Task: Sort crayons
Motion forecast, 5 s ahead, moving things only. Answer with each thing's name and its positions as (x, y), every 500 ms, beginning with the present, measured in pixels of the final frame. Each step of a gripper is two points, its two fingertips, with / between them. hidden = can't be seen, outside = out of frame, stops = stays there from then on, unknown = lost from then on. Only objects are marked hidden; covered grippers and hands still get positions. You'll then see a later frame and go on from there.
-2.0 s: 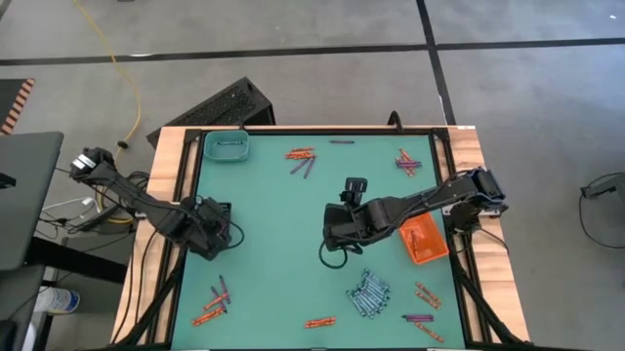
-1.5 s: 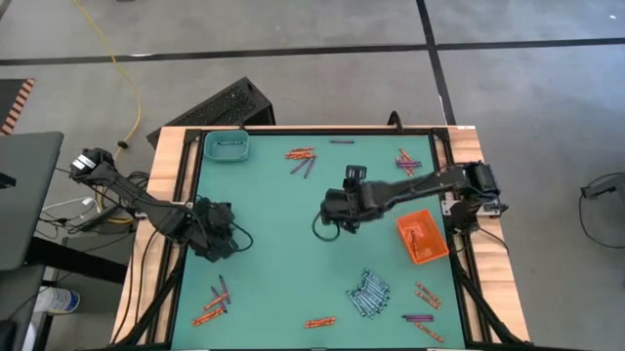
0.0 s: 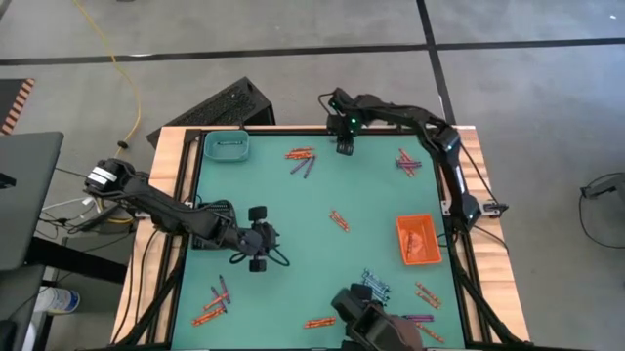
robot's left gripper: (280, 236)/(280, 244) (280, 236)/(279, 244) (280, 234)/(280, 242) (279, 232)/(279, 240) (263, 209)/(265, 217) (252, 202)/(255, 209) (258, 214)/(259, 222) (259, 219)/(260, 227) (261, 226)/(261, 233) (265, 236)/(264, 242) (266, 241)/(264, 247)
robot's right gripper: (340, 143)/(341, 135) (342, 146)/(342, 144) (341, 148)/(341, 148) (329, 153)/(329, 153) (311, 167)/(311, 167) (298, 191)/(298, 191) (287, 211)/(287, 211) (277, 219)/(277, 219) (277, 233)/(277, 233) (274, 241)/(274, 241) (272, 241)/(272, 241)

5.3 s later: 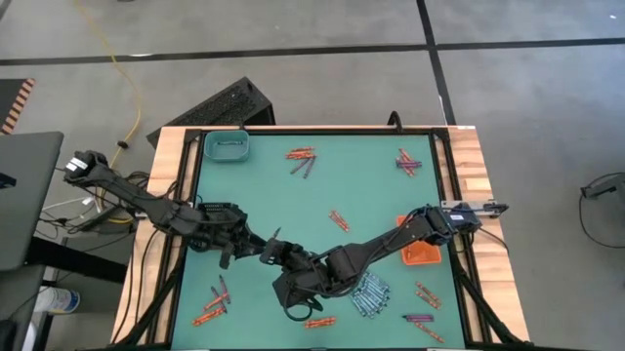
robot's left gripper: (268, 245)/(267, 250) (271, 248)/(270, 252) (271, 249)/(270, 251) (271, 247)/(271, 247) (267, 241)/(267, 241) (237, 225)/(237, 225) (218, 225)/(218, 225) (215, 232)/(215, 232) (216, 230)/(216, 230) (213, 228)/(218, 230) (220, 218)/(227, 222)
robot's right gripper: (270, 241)/(270, 241) (271, 242)/(271, 242) (270, 237)/(270, 237) (272, 234)/(270, 233) (279, 227)/(269, 221) (297, 217)/(289, 210) (309, 211)/(303, 202) (310, 212)/(304, 204) (313, 218)/(306, 209) (314, 225)/(306, 217) (314, 226)/(307, 218)

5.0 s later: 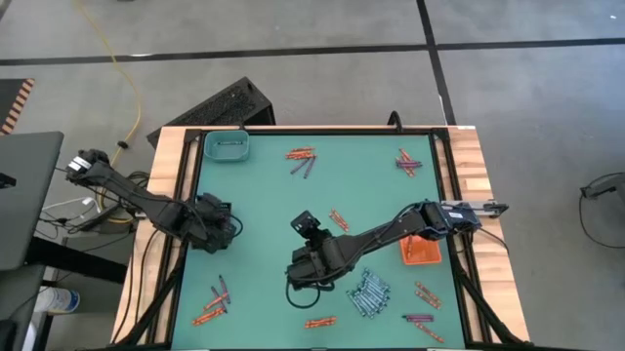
robot's left gripper: (220, 218)/(227, 222) (247, 207)/(251, 214) (262, 221)/(264, 230) (279, 239)/(279, 247) (291, 246)/(290, 254) (290, 255)/(289, 263) (287, 261)/(286, 270) stops
robot's right gripper: (314, 226)/(307, 218) (324, 225)/(317, 216) (328, 241)/(323, 230) (326, 239)/(323, 227) (334, 236)/(335, 224) (336, 237)/(338, 227) (333, 224)/(336, 216) (340, 208)/(344, 200) (341, 219)/(345, 212) stops

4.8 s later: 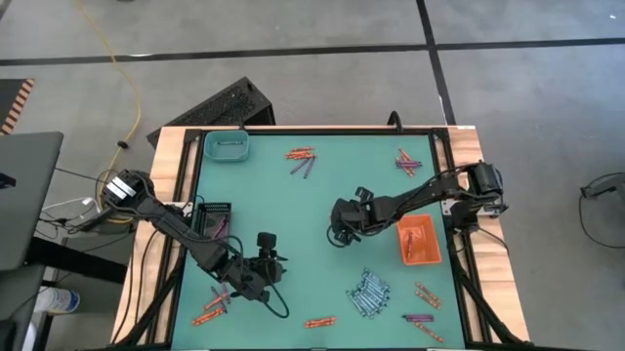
orange crayon: hidden hidden (341, 219) (341, 219) hidden hidden hidden hidden hidden hidden (425, 239)
robot's right gripper: (341, 216)/(345, 209) (338, 219)/(343, 209) (343, 219)/(347, 211) (348, 212)/(348, 211) (350, 210)/(350, 210) (363, 213)/(363, 213) (398, 231)/(398, 231) (420, 242)/(420, 242) (422, 245)/(422, 244) (421, 243)/(422, 243) (419, 242)/(425, 239)

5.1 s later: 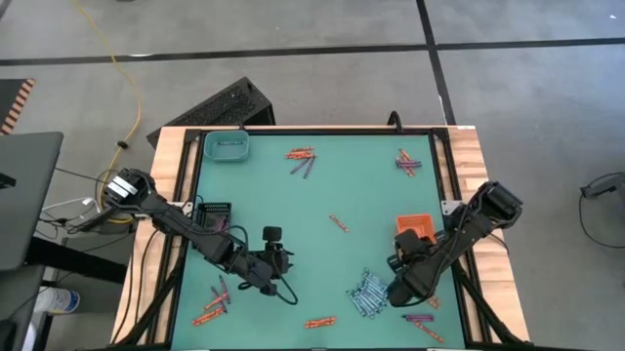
robot's left gripper: (294, 255)/(294, 264) (293, 260)/(292, 269) (284, 266)/(283, 274) stops
robot's right gripper: (415, 240)/(421, 237) (354, 236)/(358, 230) (340, 221)/(343, 215) (340, 220)/(344, 214) (340, 220)/(344, 215) (340, 221)/(344, 215) (340, 221)/(344, 215) (340, 225)/(344, 219) (340, 230)/(342, 226) (344, 229)/(345, 229) (387, 231)/(387, 231)

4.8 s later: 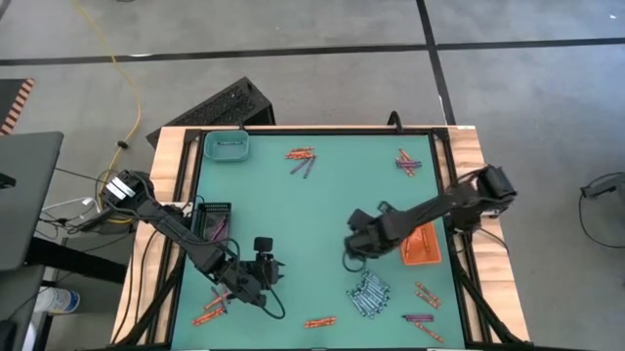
robot's left gripper: (285, 266)/(284, 275) (295, 271)/(293, 280) (309, 279)/(305, 288) (328, 298)/(322, 305) (351, 303)/(345, 309) (353, 292)/(348, 298) (351, 294)/(346, 300) (350, 293)/(348, 295) (342, 295)/(342, 295) (339, 298)/(339, 298) (331, 286)/(331, 286)
robot's right gripper: (365, 229)/(365, 228) (411, 241)/(411, 241) (422, 245)/(423, 244) (420, 246)/(426, 243) (416, 251)/(425, 245) (415, 254)/(423, 248) (412, 252)/(420, 246) stops

